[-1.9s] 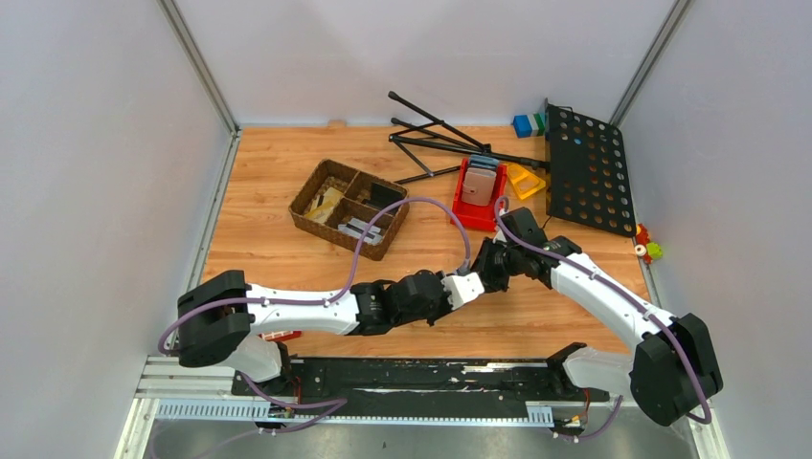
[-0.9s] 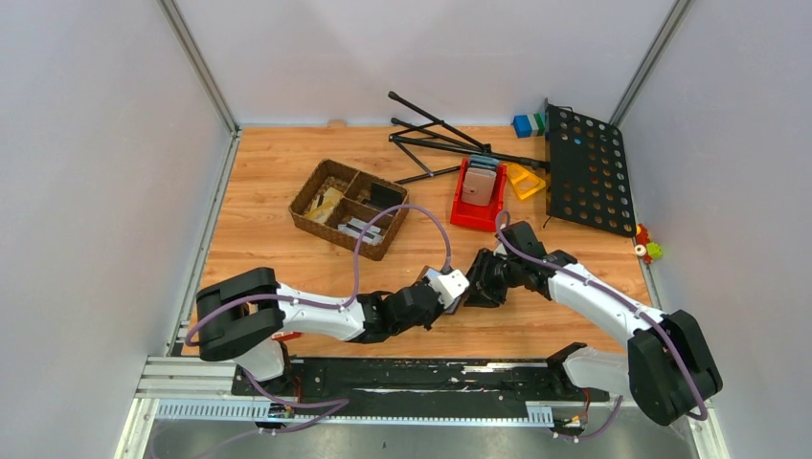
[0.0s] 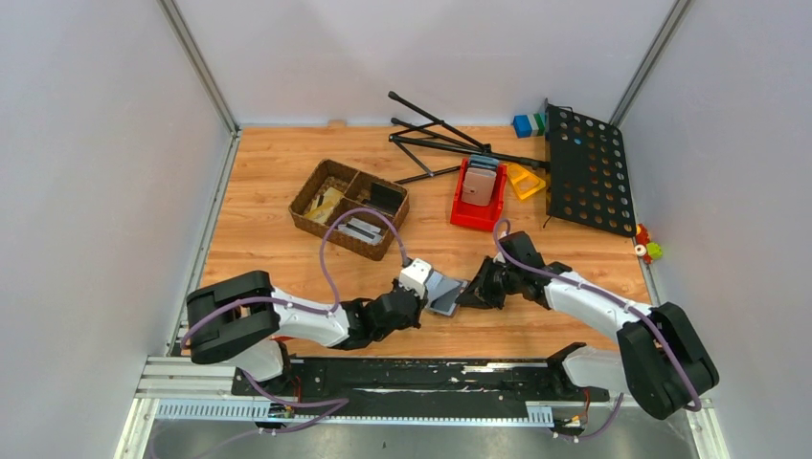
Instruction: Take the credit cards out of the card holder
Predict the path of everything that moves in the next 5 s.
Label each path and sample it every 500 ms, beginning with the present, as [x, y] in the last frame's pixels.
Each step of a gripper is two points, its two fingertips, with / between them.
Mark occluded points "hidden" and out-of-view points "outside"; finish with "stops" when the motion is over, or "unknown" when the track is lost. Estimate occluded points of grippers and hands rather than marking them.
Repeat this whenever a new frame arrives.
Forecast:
brown card holder: [440, 292] [437, 289] [438, 272] [438, 282] [439, 290] [439, 290] [440, 290] [439, 286] [435, 280] stops
dark grey credit card: [447, 297] [448, 294] [447, 275] [447, 285] [448, 294] [449, 294] [450, 294] [449, 289] [445, 283] stops
robot's left gripper: [427, 298]/[427, 298] [395, 283]/[413, 288] [383, 272]/[408, 279] [402, 285]/[421, 291] [413, 279]/[426, 282] [414, 279]/[425, 282] [413, 280]/[424, 283] [398, 282]/[410, 285] [413, 277]/[419, 280] [427, 287]/[433, 288] [436, 283]/[441, 283]
robot's right gripper: [458, 301]/[459, 301] [459, 299]/[460, 299] [460, 283]/[460, 283] [460, 297]/[461, 297] [457, 299]/[463, 301] [455, 296]/[463, 300] [458, 299]/[459, 300] [456, 293]/[458, 293] [454, 288]/[455, 288] stops

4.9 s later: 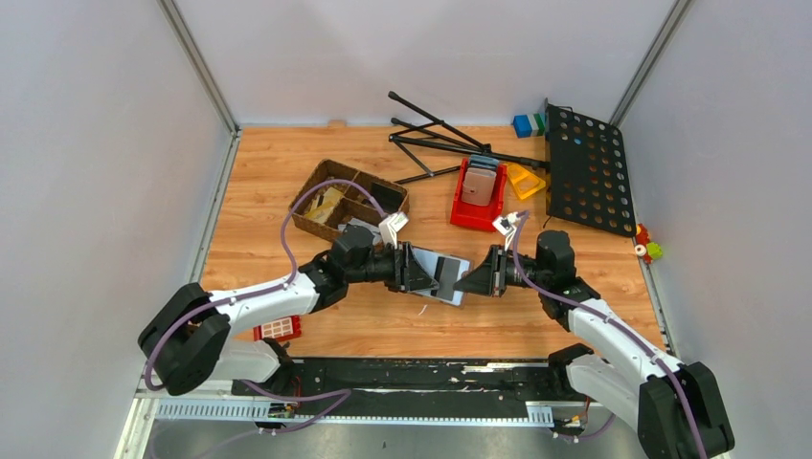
dark grey credit card: [445, 278] [446, 277] [446, 278] [446, 280] [446, 279] [444, 277] [440, 275] [435, 274] [429, 271] [413, 255] [388, 218]
robot's left gripper: [432, 283]/[438, 284] [435, 279]/[441, 279] [434, 281]/[439, 281] [432, 285]/[437, 285] [438, 283]/[439, 283] [434, 278]/[434, 278] [429, 275]/[429, 275] [425, 274]/[425, 274] [424, 275]/[424, 275] [405, 264]/[405, 264] [377, 217]/[377, 217]

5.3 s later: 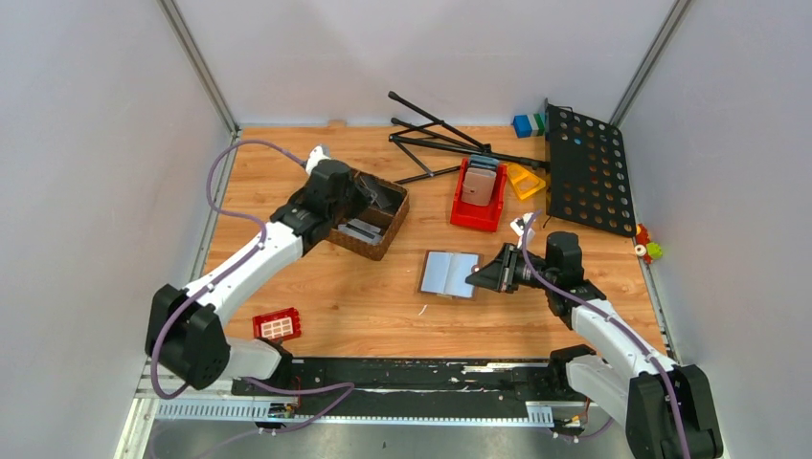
robot's left gripper: [373, 193]/[373, 193] [359, 192]/[359, 192] [364, 193]/[364, 193] [373, 189]/[379, 180] [369, 184]/[390, 171] [393, 252]/[408, 255] [413, 258]/[419, 261] [425, 270]/[426, 271] [428, 272]/[428, 272] [442, 275]/[442, 275] [440, 288]/[440, 288]

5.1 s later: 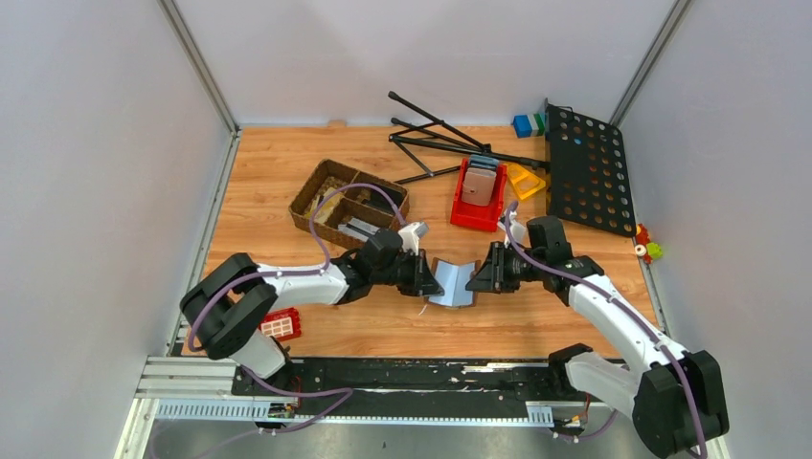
robot's left gripper: [443, 292]/[443, 292] [457, 297]/[457, 297] [459, 290]/[470, 293] [430, 294]/[446, 298] [401, 286]/[418, 290] [387, 281]/[404, 286] [359, 267]/[387, 276] [307, 250]/[343, 254] [261, 245]/[296, 237] [270, 233]/[298, 230] [269, 227]/[302, 224]
robot's right gripper: [467, 286]/[470, 287] [463, 294]/[469, 296] [460, 289]/[469, 291] [460, 287]/[468, 289] [458, 288]/[461, 289] [462, 276]/[464, 276] [462, 290]/[463, 290] [482, 240]/[513, 240] [519, 226]/[559, 227] [532, 235]/[569, 238] [532, 227]/[569, 230]

